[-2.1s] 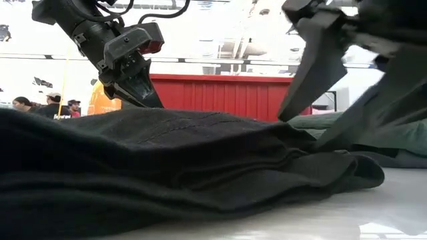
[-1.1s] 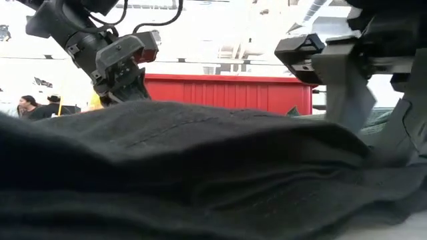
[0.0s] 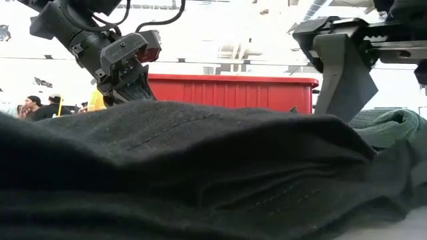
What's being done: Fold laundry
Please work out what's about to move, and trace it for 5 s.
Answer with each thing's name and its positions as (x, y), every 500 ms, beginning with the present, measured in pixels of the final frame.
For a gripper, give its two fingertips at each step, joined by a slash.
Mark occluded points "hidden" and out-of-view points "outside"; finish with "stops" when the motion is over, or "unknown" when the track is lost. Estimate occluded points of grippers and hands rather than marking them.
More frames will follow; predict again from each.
black garment: (187, 175) (176, 172) (178, 120) (173, 91) (190, 96) (209, 107) (179, 99) (156, 106) (156, 115) (154, 119) (153, 122)
left gripper: (164, 127)/(145, 129) (188, 122)/(177, 124) outside outside outside (117, 83)/(110, 87) outside outside (160, 43)/(147, 47) outside outside
right gripper: (320, 141)/(400, 170) (330, 154)/(359, 166) outside outside outside outside outside (227, 70)/(234, 73) (219, 83)/(228, 87) (214, 97)/(227, 101) (240, 97)/(256, 96)

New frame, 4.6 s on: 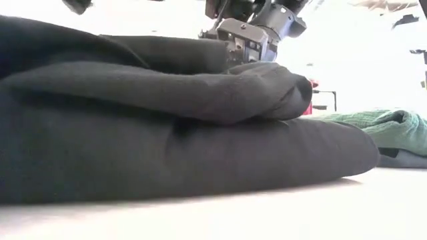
black garment: (153, 120) (153, 123) (153, 125) (153, 128) (153, 128) (153, 128) (153, 128) (141, 134) (124, 137) (117, 137) (111, 140)
left gripper: outside outside outside outside (254, 67)/(243, 69) (245, 74)/(236, 75) (235, 83)/(227, 83) (141, 68)/(133, 69) (74, 94)/(66, 94) (71, 100)/(63, 100) (62, 108)/(55, 108)
right gripper: (213, 100)/(227, 103) (247, 96)/(264, 94) (280, 92)/(300, 84) (314, 88)/(337, 75) (316, 87)/(341, 72) (316, 87)/(340, 73) (316, 88)/(338, 73) (289, 95)/(304, 91) (246, 76)/(247, 87) (176, 67)/(170, 85) (140, 136)/(130, 157)

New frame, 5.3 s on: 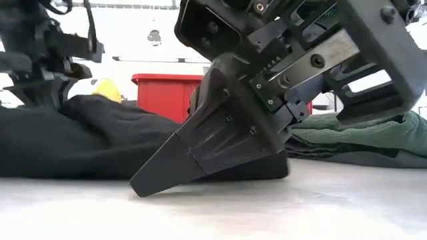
black garment: (113, 143) (117, 143) (117, 141) (119, 141) (122, 141) (128, 142) (149, 143) stops
left gripper: (57, 130)/(50, 130) (57, 130)/(50, 130) (65, 112)/(57, 110) (81, 118)/(71, 116) (97, 124)/(86, 122) (111, 123)/(99, 122) (116, 107)/(107, 109) (117, 133)/(108, 135) (118, 133)/(109, 135) (121, 132)/(111, 134) (122, 127)/(114, 130)
right gripper: (150, 163)/(135, 191) (128, 27)/(123, 32) (152, 133)/(151, 140) (165, 135)/(165, 141) (177, 137)/(179, 142) (189, 136)/(192, 140) (190, 119)/(194, 122) (163, 93)/(165, 99) (158, 98)/(166, 106) (128, 123)/(137, 133) (144, 126)/(150, 133)

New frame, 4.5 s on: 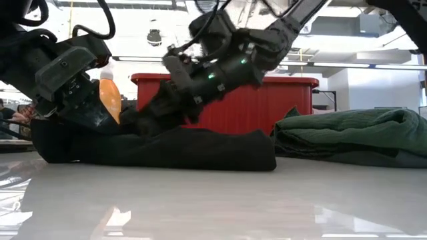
black garment: (150, 143) (152, 144) (153, 144) (159, 144) (167, 144) (175, 146) (183, 150) (192, 153) (247, 167) stops
left gripper: (121, 132)/(111, 134) (122, 127)/(114, 130) (123, 122)/(116, 126) (116, 127)/(109, 131) (107, 136)/(99, 138) (112, 134)/(105, 137) (122, 130)/(113, 134) (132, 126)/(122, 131) (109, 99)/(105, 108) (101, 97)/(102, 115) (99, 101)/(101, 120)
right gripper: (128, 123)/(137, 133) (144, 126)/(150, 133) (159, 129)/(164, 133) (181, 124)/(186, 129) (204, 117)/(211, 124) (226, 123)/(234, 129) (248, 131)/(256, 137) (270, 140)/(279, 145) (308, 112)/(317, 121) (268, 84)/(269, 102) (254, 127)/(264, 145)

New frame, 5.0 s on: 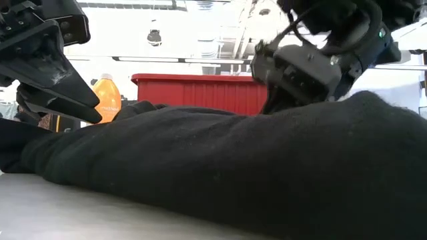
black garment: (247, 167) (266, 136) (284, 105) (318, 100) (356, 102) (364, 105) stops
left gripper: (99, 101)/(101, 120) (105, 106)/(102, 121) (110, 110)/(104, 122) (113, 111)/(105, 123) (114, 111)/(106, 123) (115, 111)/(106, 123) (116, 109)/(107, 122) (116, 108)/(108, 121) (141, 94)/(133, 108) (196, 63)/(188, 79) (218, 45)/(211, 62)
right gripper: (254, 127)/(264, 145) (267, 85)/(272, 99) (281, 43)/(280, 53) (313, 53)/(313, 61) (350, 77)/(352, 82) (354, 66)/(361, 74) (337, 77)/(346, 83) (316, 79)/(322, 82) (301, 57)/(304, 60) (282, 50)/(285, 54) (280, 47)/(283, 51)

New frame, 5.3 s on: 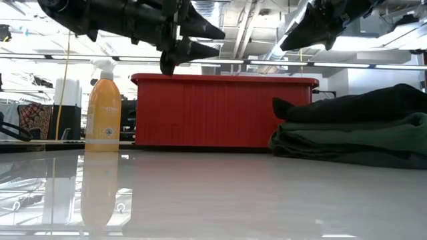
dark blue garment: hidden hidden hidden hidden hidden hidden hidden hidden (219, 63) (228, 45) (274, 62)
left gripper: (225, 35)/(219, 53) (235, 40)/(227, 51) (224, 49)/(216, 54) (203, 44)/(195, 47) (189, 39)/(183, 44) (189, 45)/(182, 50) (189, 49)/(182, 53) (190, 52)/(183, 56) (183, 55)/(176, 58) (165, 58)/(160, 61) (147, 42)/(142, 44)
right gripper: (280, 47)/(283, 51) (280, 47)/(283, 51) (278, 45)/(282, 49) (263, 28)/(266, 32) (240, 45)/(245, 49) (230, 76)/(236, 80) (227, 84)/(232, 88) (224, 93)/(228, 95) (236, 14)/(241, 18) outside outside

